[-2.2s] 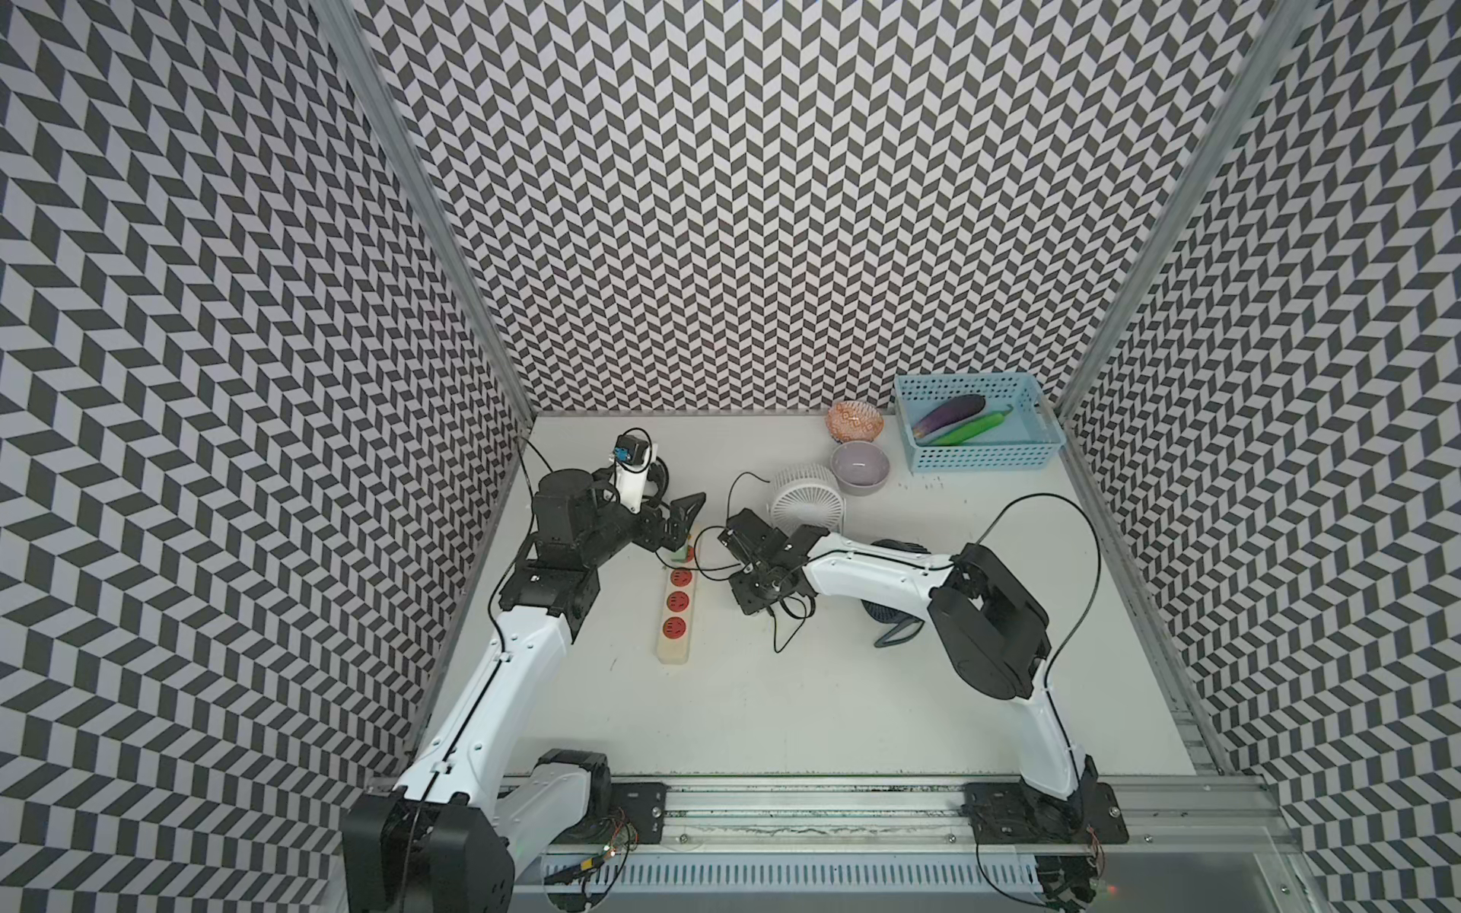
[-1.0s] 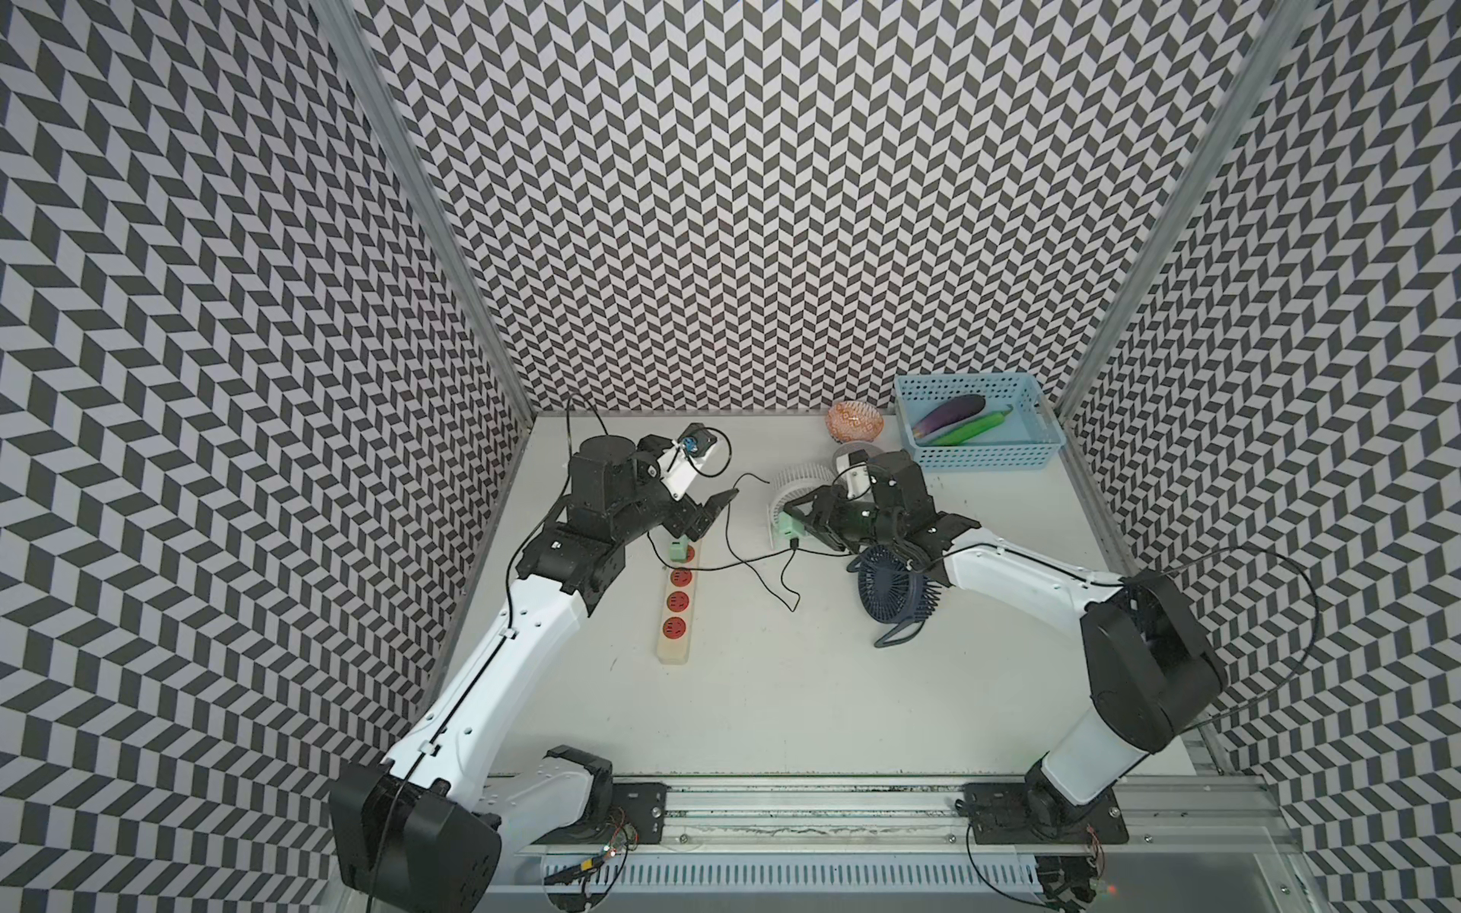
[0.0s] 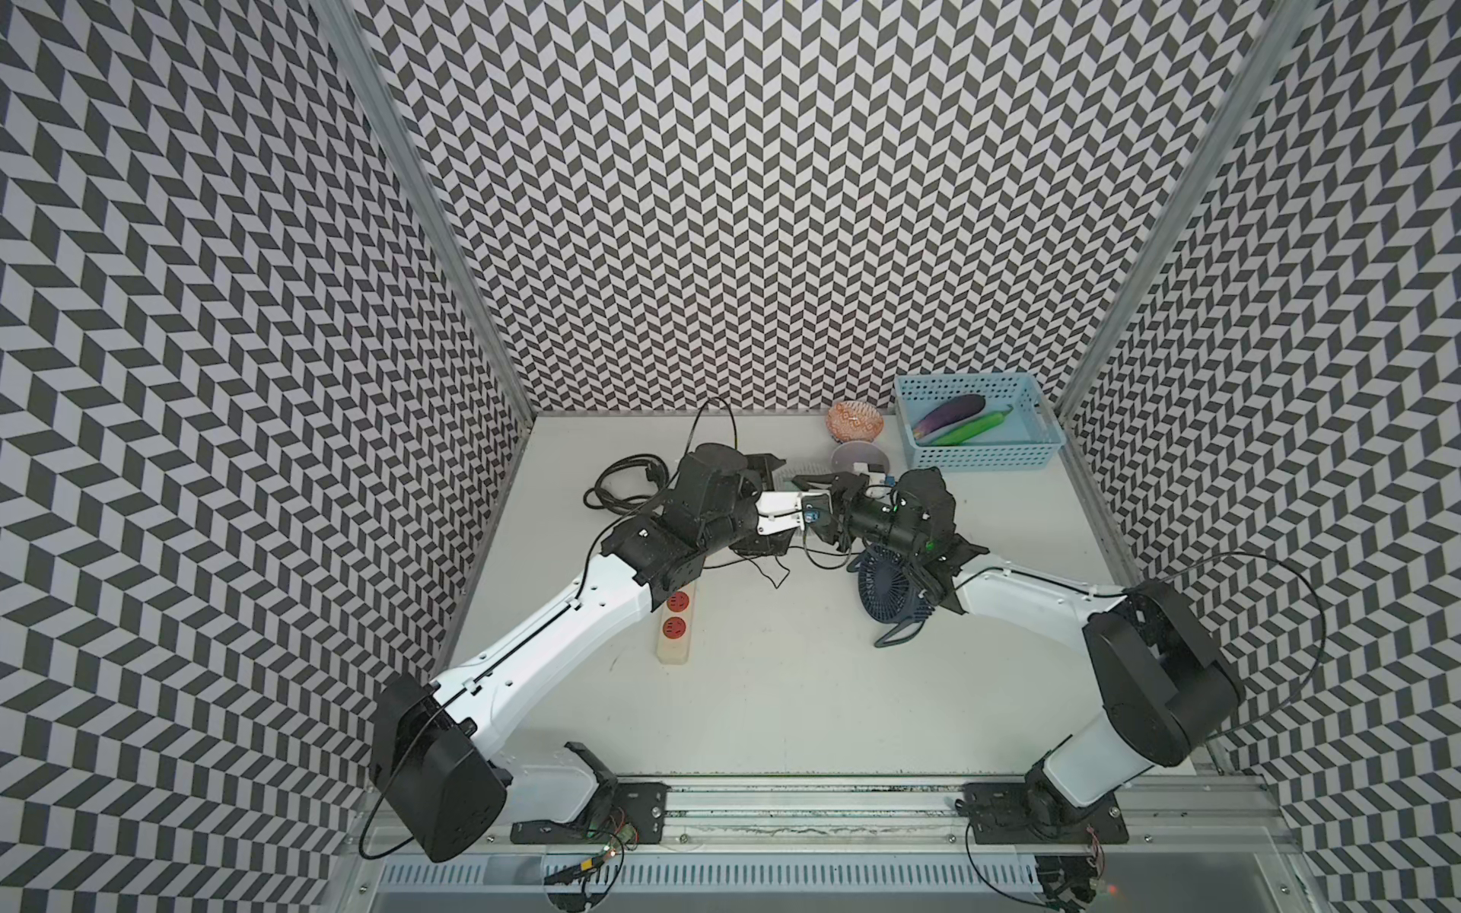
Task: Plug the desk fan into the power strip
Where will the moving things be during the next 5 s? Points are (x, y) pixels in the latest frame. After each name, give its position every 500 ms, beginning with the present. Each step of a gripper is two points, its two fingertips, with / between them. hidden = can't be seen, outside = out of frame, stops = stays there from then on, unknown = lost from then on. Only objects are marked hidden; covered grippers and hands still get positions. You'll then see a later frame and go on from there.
robot's left gripper: (781, 461)/(790, 521) (790, 459)/(796, 511) (788, 465)/(792, 500) (791, 470)/(794, 498) (791, 480)/(793, 489) (783, 455)/(787, 466) (776, 439)/(795, 499) (809, 452)/(814, 505) (816, 468)/(815, 491) (806, 464)/(807, 488) (776, 460)/(781, 485)
robot's right gripper: (795, 479)/(794, 502) (804, 466)/(800, 490) (807, 464)/(802, 488) (808, 469)/(804, 493) (814, 464)/(809, 487) (818, 467)/(816, 487) (827, 464)/(824, 485) (822, 467)/(818, 490) (823, 467)/(817, 490) (832, 455)/(824, 492) (860, 448)/(859, 473)

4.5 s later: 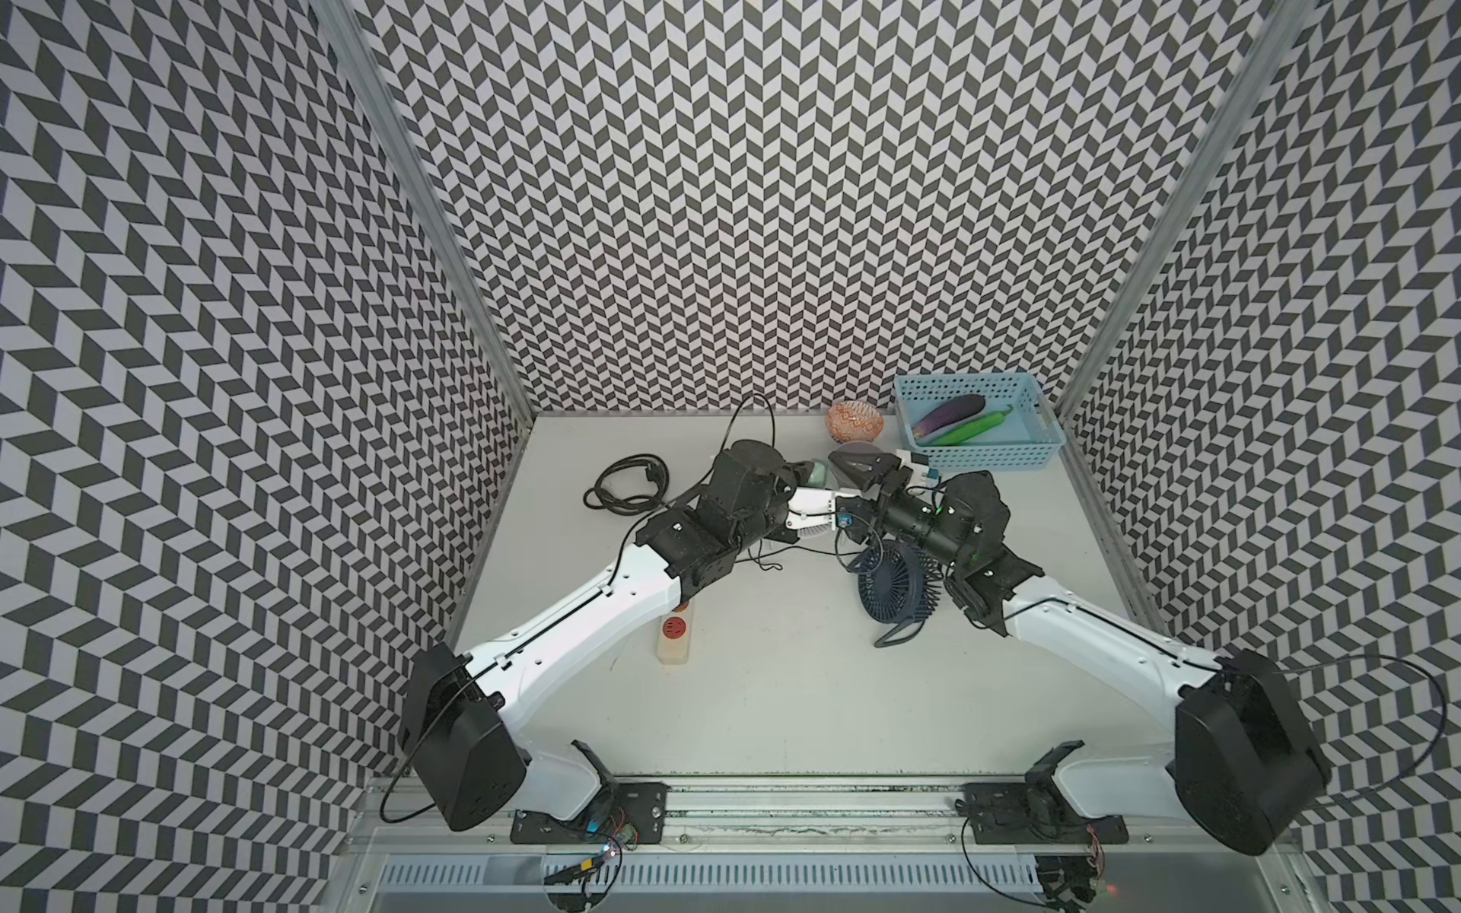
green plug adapter: (817, 475) (817, 480) (819, 486) (826, 493) (836, 495) (849, 488) stops
robot's left gripper: (806, 464)/(807, 488) (776, 460)/(781, 485) (809, 469)/(812, 497) (826, 480)/(827, 508) (837, 461)/(838, 515) (843, 449)/(842, 498) stops
robot's right gripper: (832, 455)/(824, 492) (860, 448)/(859, 473) (852, 491)/(849, 492) (837, 506)/(832, 506) (843, 503)/(839, 505) (862, 491)/(852, 497) stops

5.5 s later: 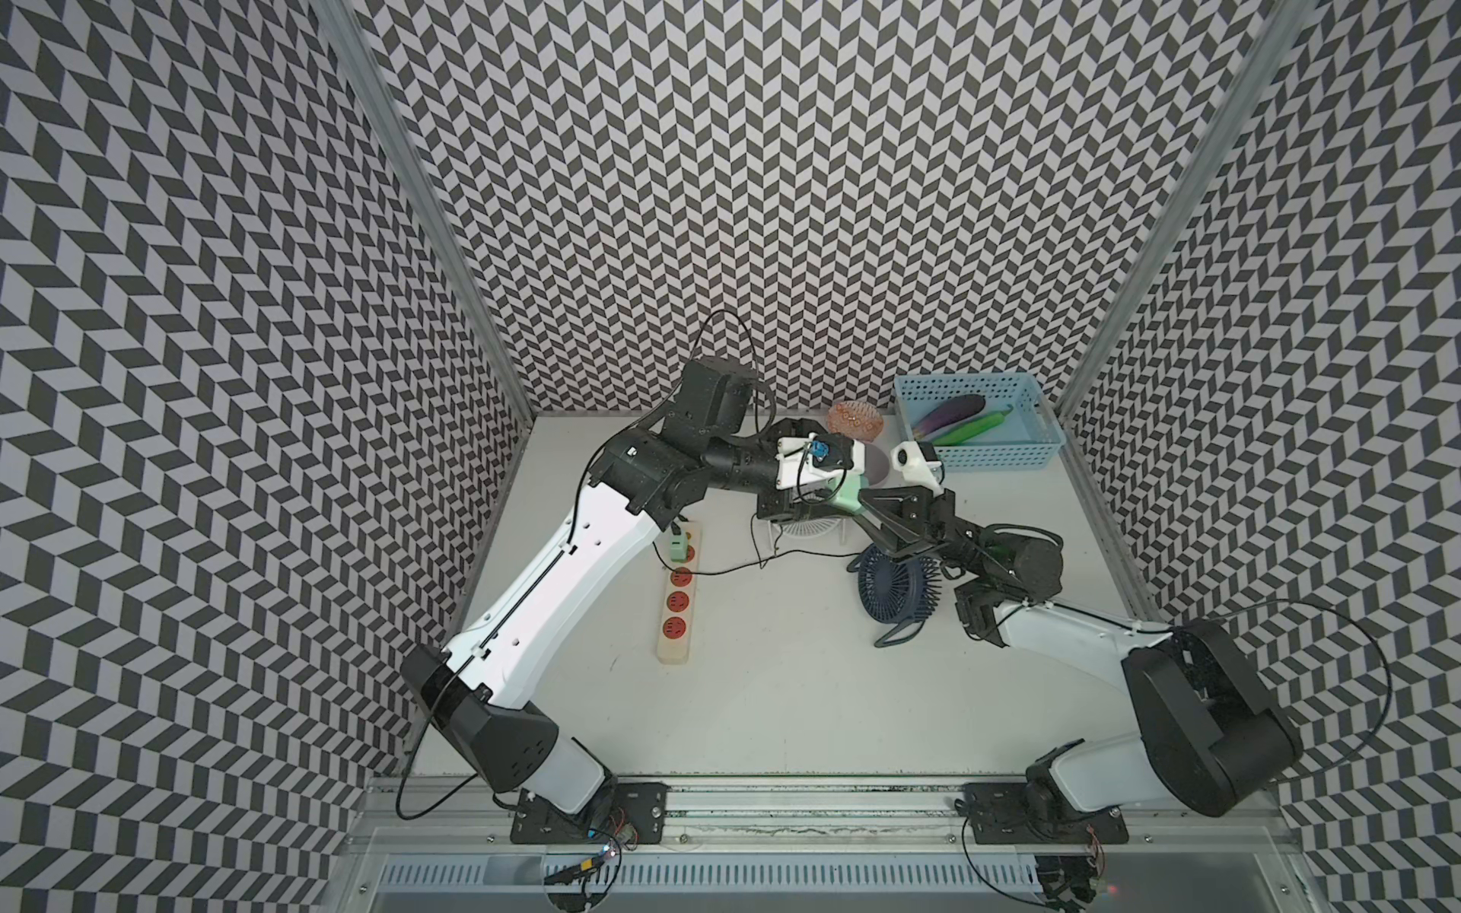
green plug adapter: (847, 491) (847, 489) (824, 479) (765, 475) (728, 502) (698, 545) (679, 573) (675, 580) stops
robot's left gripper: (850, 454)/(849, 507) (849, 468)/(848, 500) (822, 458)/(823, 488) (761, 460)/(765, 488) (726, 488)/(728, 514) (693, 530)/(693, 553) (674, 581)/(670, 604) stops
robot's right gripper: (859, 496)/(847, 505) (859, 494)/(847, 502) (869, 492)/(839, 510) (867, 479)/(849, 493) (875, 509)/(904, 499) (900, 552)/(947, 530) stops

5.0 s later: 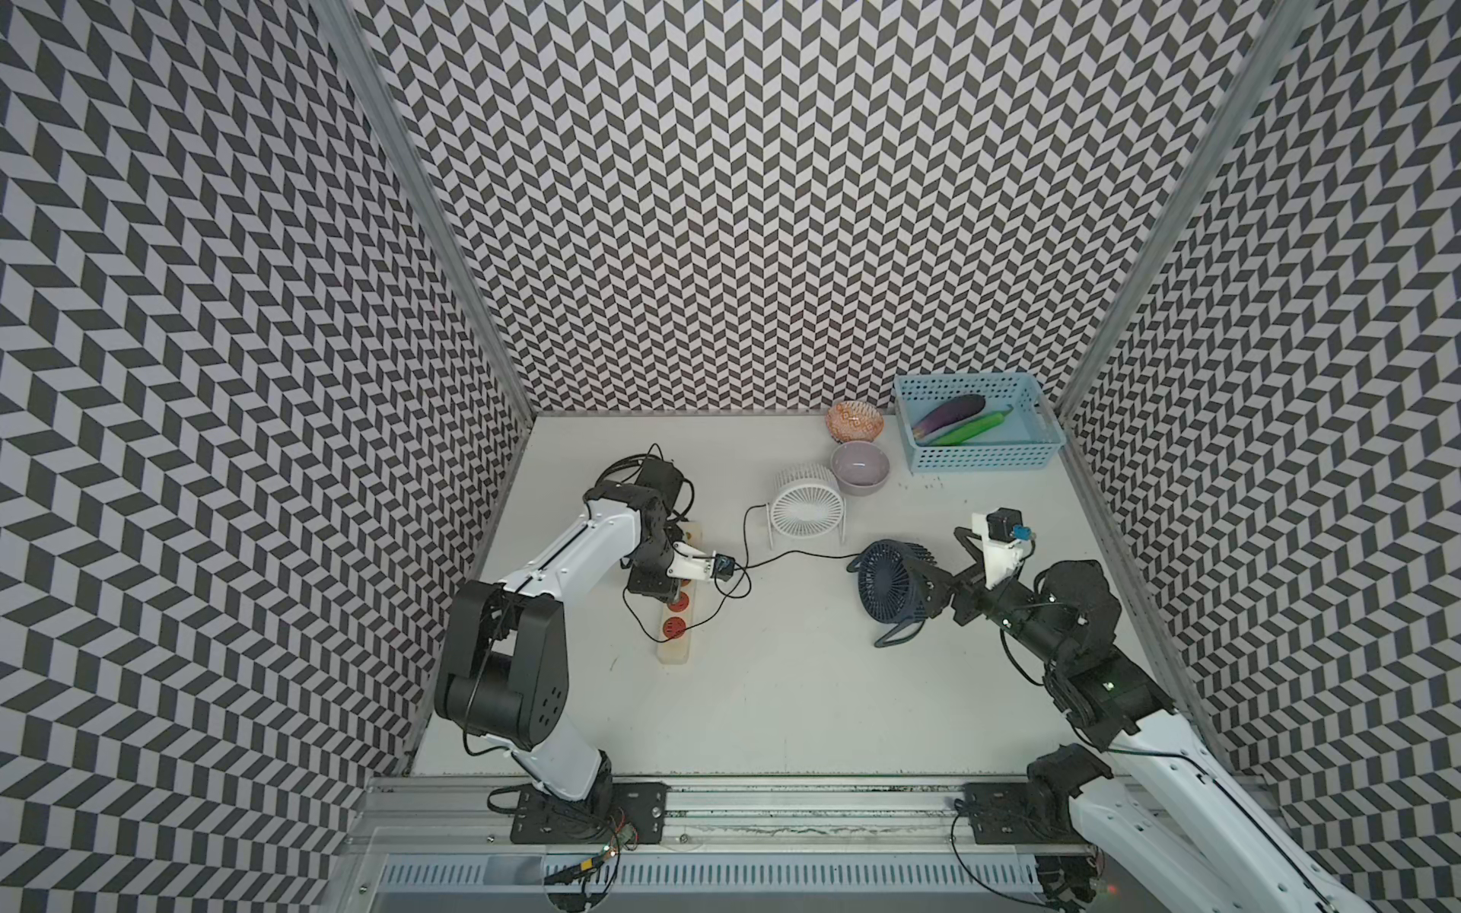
robot's left gripper: (671, 574)/(666, 596) (670, 576)/(665, 597) (674, 573)/(668, 594) (674, 574)/(668, 596) (673, 582)/(668, 603) (675, 584)/(669, 605) (673, 591)/(669, 613) (672, 593)/(669, 613) (676, 589)/(674, 611) (692, 570)/(687, 615) (690, 493)/(709, 553)

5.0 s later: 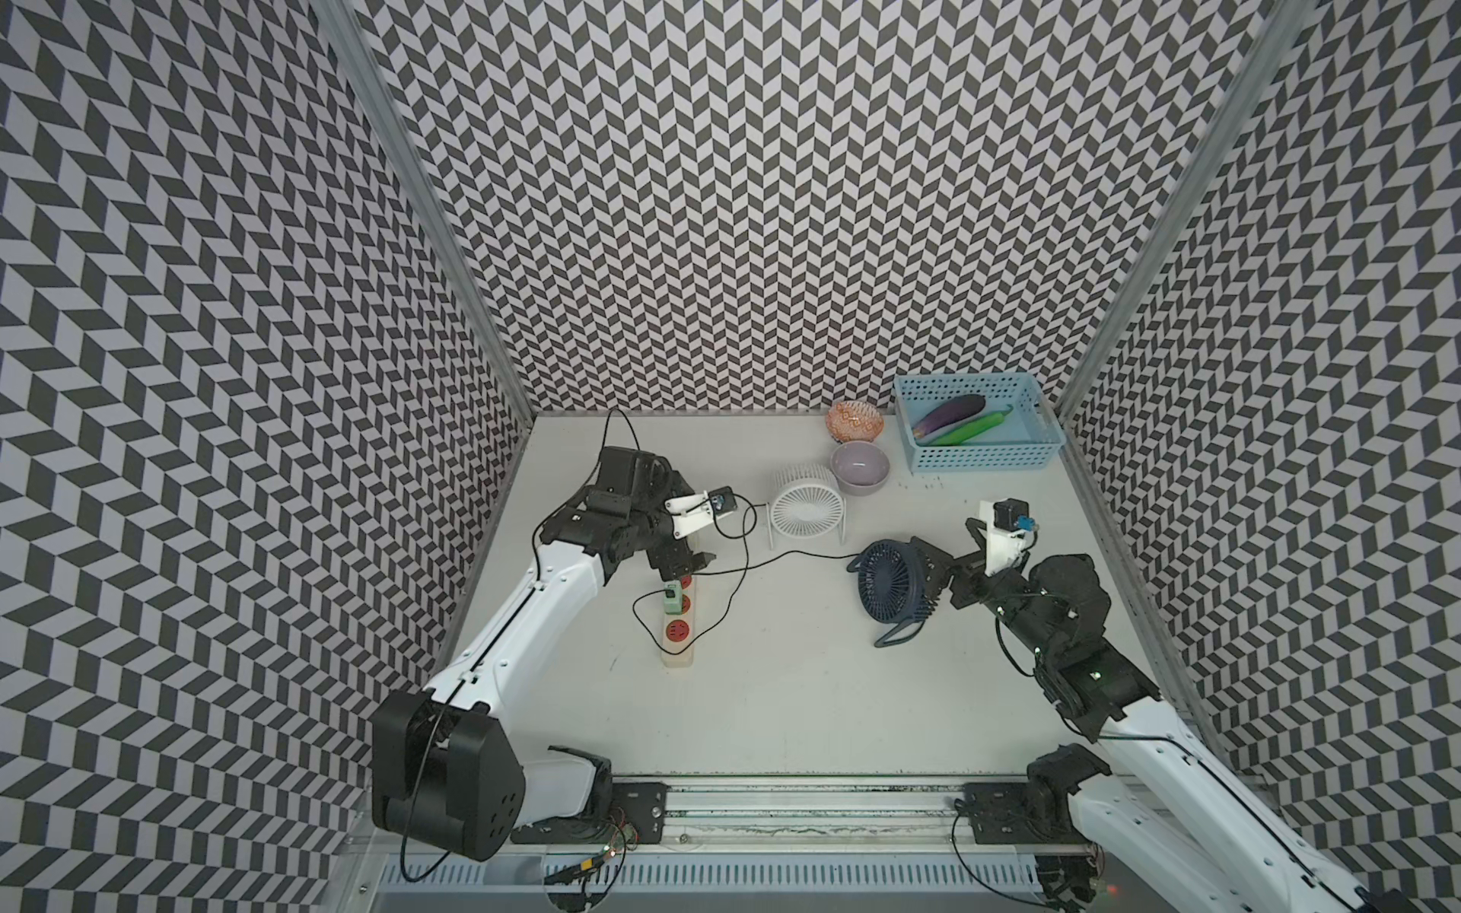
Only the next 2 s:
robot's left gripper: (690, 493)/(709, 553) (623, 480)/(675, 507) (591, 519)/(642, 529) (614, 520)/(667, 536) (599, 524)/(656, 531)
robot's right gripper: (914, 539)/(967, 522) (945, 505)/(1009, 504) (985, 510)/(1053, 520) (993, 527)/(1059, 540) (980, 522)/(1045, 528)

